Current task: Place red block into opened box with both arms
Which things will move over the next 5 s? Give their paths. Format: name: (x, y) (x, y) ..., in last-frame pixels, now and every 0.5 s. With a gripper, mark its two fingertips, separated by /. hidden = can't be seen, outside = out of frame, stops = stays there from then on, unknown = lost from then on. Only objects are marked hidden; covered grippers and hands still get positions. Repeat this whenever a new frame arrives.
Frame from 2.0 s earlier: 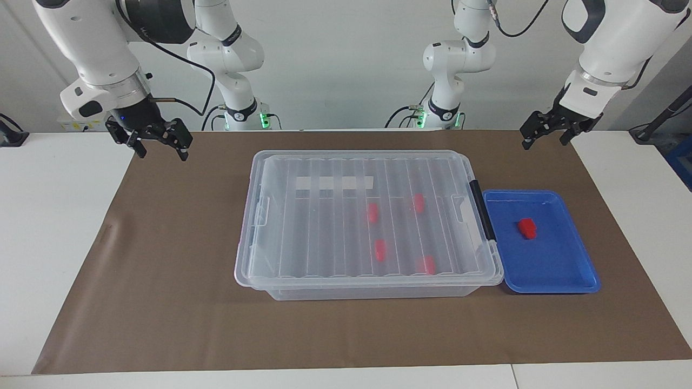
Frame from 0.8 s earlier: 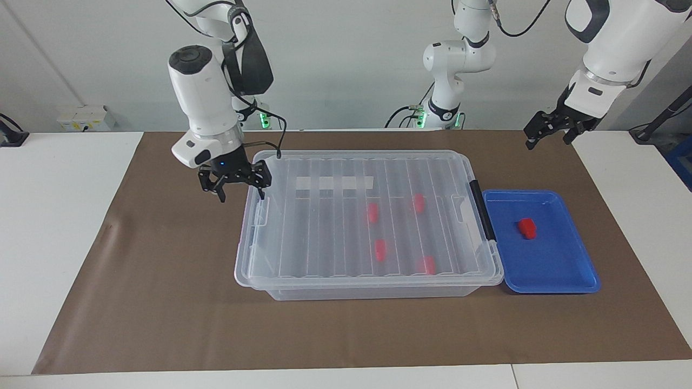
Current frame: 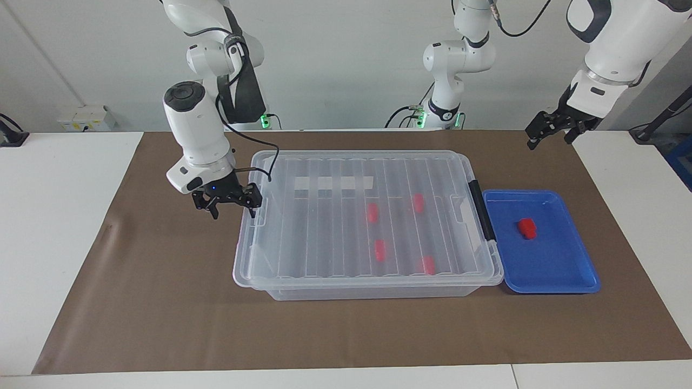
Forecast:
clear plastic lid: (362, 216) (328, 217) (311, 217) (300, 216) (293, 215) (285, 215) stops
red block: (528, 228) (528, 228) (528, 228) (528, 228) (528, 228) (528, 228) (528, 228) (533, 228) (536, 217) (510, 192) (476, 189)
robot's left gripper: (533, 146)/(568, 141) (555, 150)/(590, 145) (557, 184)/(591, 180) (540, 222)/(571, 218) (525, 235)/(553, 232) (525, 235)/(552, 232) (522, 236)/(541, 233) (526, 236)/(536, 234) (537, 220)/(547, 218) (520, 188)/(532, 184) (471, 195)/(481, 191)
robot's right gripper: (218, 217)/(252, 216) (184, 219)/(220, 220) (164, 219)/(200, 221) (153, 214)/(188, 218) (147, 206)/(182, 210) (137, 204)/(172, 209) (136, 202)/(171, 207) (128, 170)/(166, 175) (131, 149)/(169, 153) (140, 150)/(178, 155) (141, 146)/(179, 151)

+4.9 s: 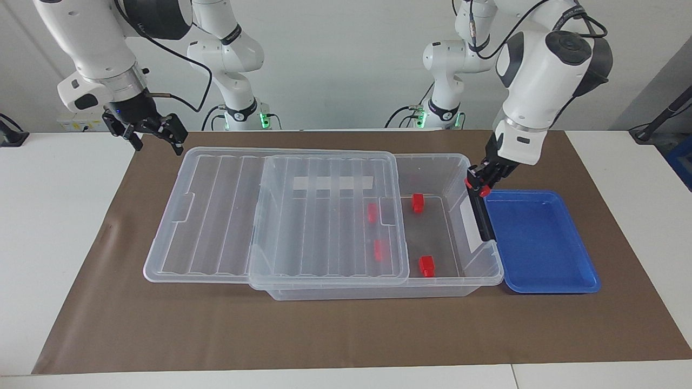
red block: (478, 187) (458, 208) (444, 227) (436, 238) stops
robot's left gripper: (476, 194)/(486, 190) (448, 216)/(459, 212) (441, 235)/(451, 231) (429, 247)/(438, 243) (429, 248)/(439, 244) (425, 250)/(444, 240) (423, 246)/(443, 233) (434, 228)/(456, 213) (439, 212)/(460, 195) (470, 172)/(497, 156) (532, 135)/(566, 127)

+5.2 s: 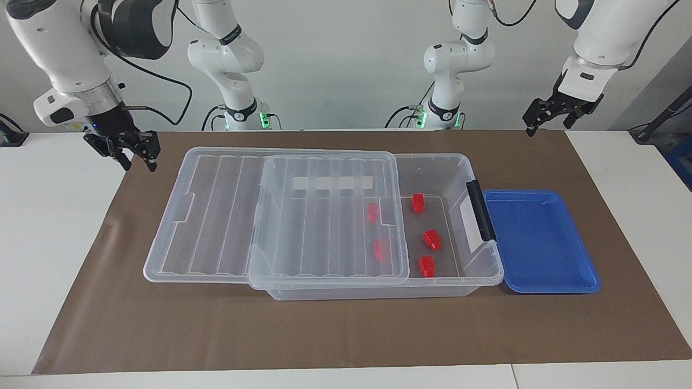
clear plastic lid: (283, 215) (283, 215) (284, 215) (293, 215) (315, 215) (337, 215) (354, 215) (360, 215) stops
robot's left gripper: (532, 133)/(567, 126) (523, 142)/(557, 138) (524, 136)/(560, 132) (523, 136)/(558, 132) (525, 135)/(560, 132) stops
robot's right gripper: (128, 167)/(154, 168) (130, 201)/(130, 201) (148, 221)/(148, 221) (169, 223)/(169, 223) (194, 224)/(195, 224) (222, 223)/(223, 223) (234, 221)/(234, 221) (240, 221)/(241, 221) (241, 221)/(241, 221) (241, 221)/(241, 221) (209, 221)/(210, 221)

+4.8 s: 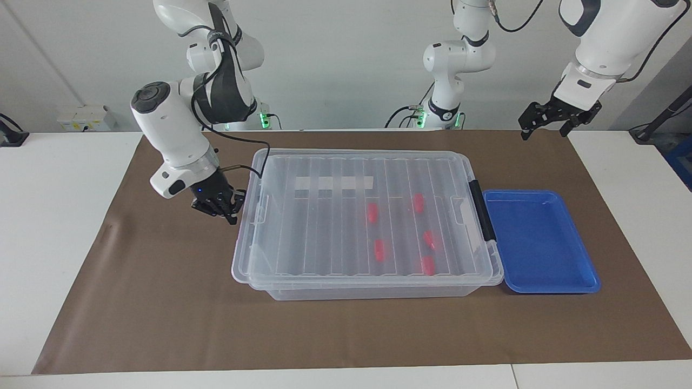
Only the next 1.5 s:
robot's right gripper: (233, 222)/(233, 222) (181, 202)/(189, 202) (144, 150)/(181, 152) (143, 148)/(182, 151)

